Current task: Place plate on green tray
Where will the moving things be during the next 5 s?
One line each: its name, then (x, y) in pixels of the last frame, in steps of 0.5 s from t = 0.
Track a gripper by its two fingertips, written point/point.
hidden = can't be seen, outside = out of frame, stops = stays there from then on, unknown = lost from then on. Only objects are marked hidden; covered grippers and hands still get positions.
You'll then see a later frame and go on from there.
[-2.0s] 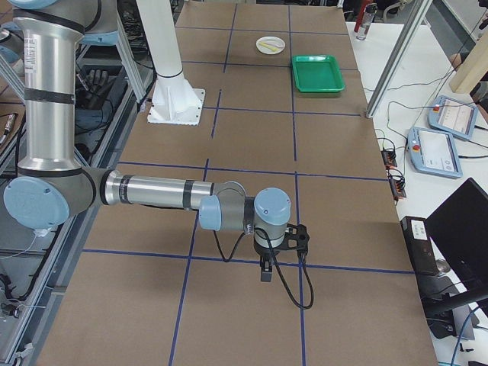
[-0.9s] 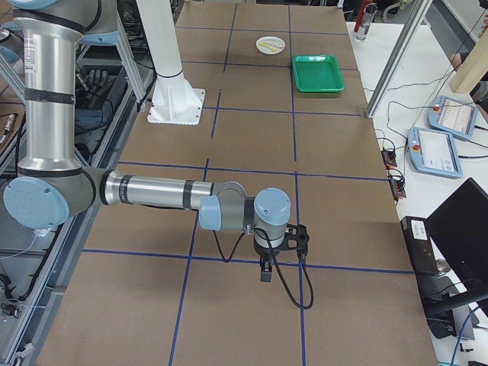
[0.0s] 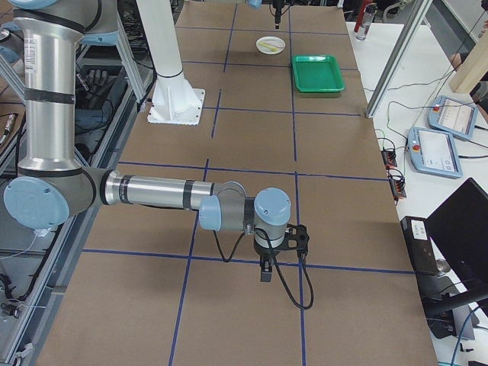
white plate with yellow utensil: (271, 45) (271, 45) (271, 45) (271, 45) (270, 46) (269, 46) (268, 45) (270, 36) (286, 36) (302, 53) (311, 61)
right gripper: (277, 29)/(277, 27) (276, 36)/(276, 34) (275, 39)/(276, 37) (274, 40)/(275, 38) (273, 40)/(274, 38) (272, 40)/(272, 39) (271, 39)/(271, 37) (271, 31)/(271, 30) (285, 30)/(286, 29) (297, 46)/(298, 45) (303, 55)/(304, 53)

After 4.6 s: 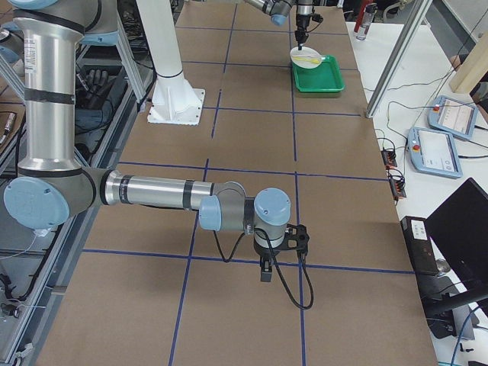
white plate with yellow utensil: (306, 57) (313, 62) (320, 67) (321, 71) stops
right gripper: (300, 50)/(300, 49) (304, 56)/(305, 54) (309, 62)/(310, 60) (306, 61)/(310, 60) (301, 57)/(309, 57) (302, 37)/(308, 38) (303, 21)/(307, 23) outside outside outside outside

